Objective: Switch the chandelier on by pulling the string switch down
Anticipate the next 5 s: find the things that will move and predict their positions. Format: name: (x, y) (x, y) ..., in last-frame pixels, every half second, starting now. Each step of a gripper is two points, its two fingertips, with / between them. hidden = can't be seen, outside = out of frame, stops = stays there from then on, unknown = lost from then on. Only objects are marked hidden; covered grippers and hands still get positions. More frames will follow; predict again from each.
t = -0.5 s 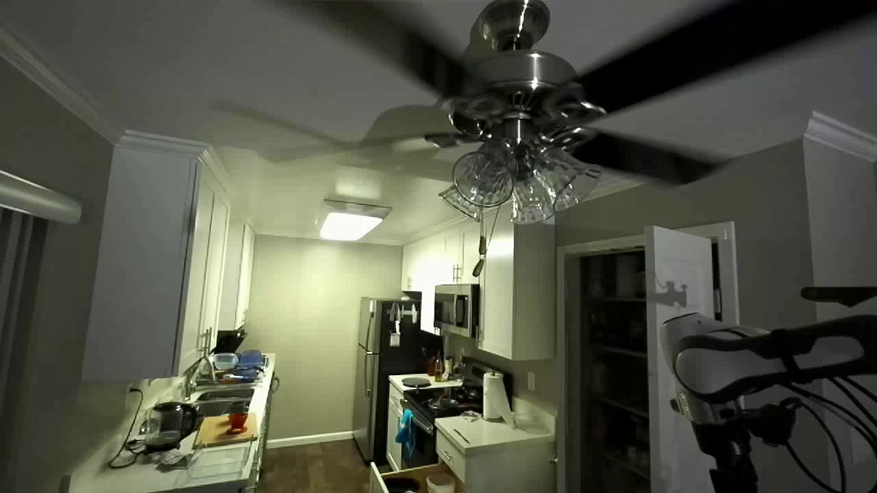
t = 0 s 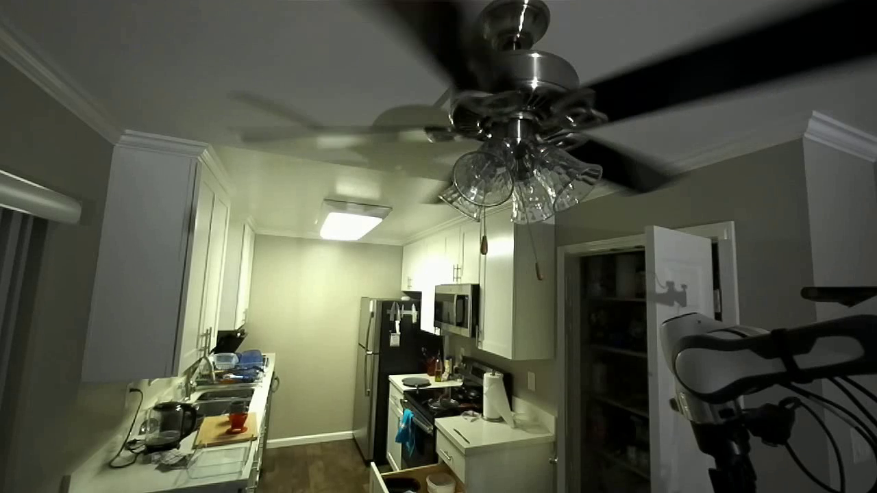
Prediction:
pull chain with wooden knob: (533, 246) (529, 247) (525, 248) (509, 248) stops
gripper: outside outside (619, 467)/outside (594, 449)/(591, 482) (586, 443)/(581, 476) (543, 418)/(530, 448) (517, 372)/(502, 399) (517, 310)/(499, 335) (533, 287)/(511, 308) (526, 285)/(503, 306) (523, 269)/(498, 288)

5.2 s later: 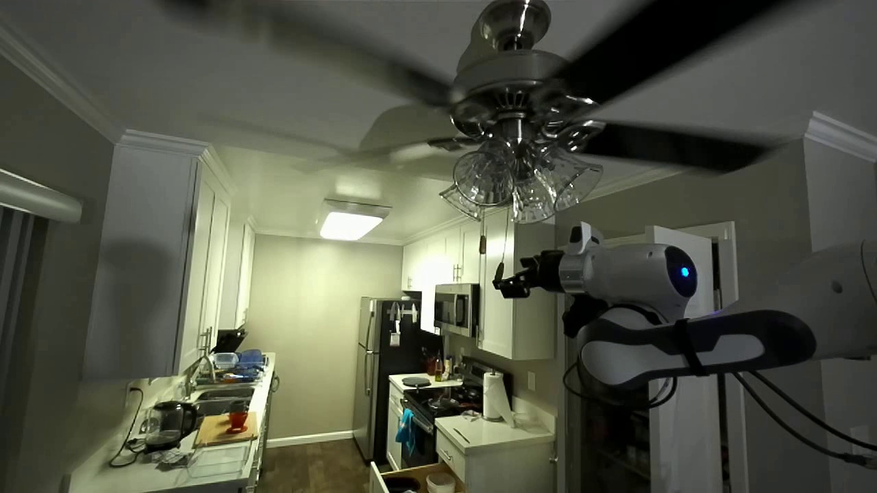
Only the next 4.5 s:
gripper: (521, 264)/(496, 284) (514, 263)/(492, 280) (505, 267)/(496, 274) (503, 262)/(498, 266) (510, 273)/(505, 277) (518, 275)/(513, 279) (523, 293)/(509, 304) (526, 311)/(502, 329) (523, 330)/(500, 349) (529, 342)/(506, 360)

